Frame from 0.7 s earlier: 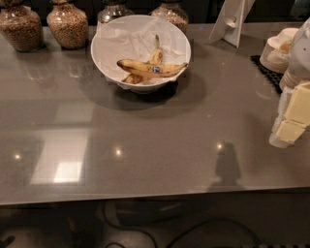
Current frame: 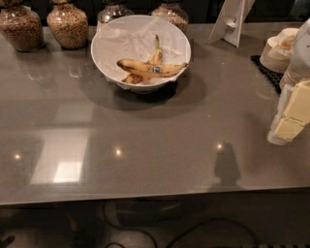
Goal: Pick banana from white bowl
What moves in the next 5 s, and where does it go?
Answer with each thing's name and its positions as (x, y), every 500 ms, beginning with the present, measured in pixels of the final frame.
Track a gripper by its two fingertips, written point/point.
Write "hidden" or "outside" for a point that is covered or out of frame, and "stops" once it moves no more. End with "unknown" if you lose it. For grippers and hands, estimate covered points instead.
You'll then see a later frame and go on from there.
robot gripper with cream fingers: (275, 141)/(271, 54) (252, 122)/(256, 36) (229, 104)/(240, 17) (210, 89)/(227, 6) (198, 83)/(218, 6) (185, 76)/(209, 7) (173, 64)/(188, 10) (164, 56)/(168, 17) (160, 62)/(162, 33) (155, 69)/(158, 41) (152, 74)/(155, 48)

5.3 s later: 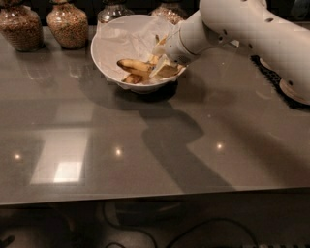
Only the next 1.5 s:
robot gripper with cream fingers: (151, 77)/(154, 52) (151, 80)/(151, 57) stops

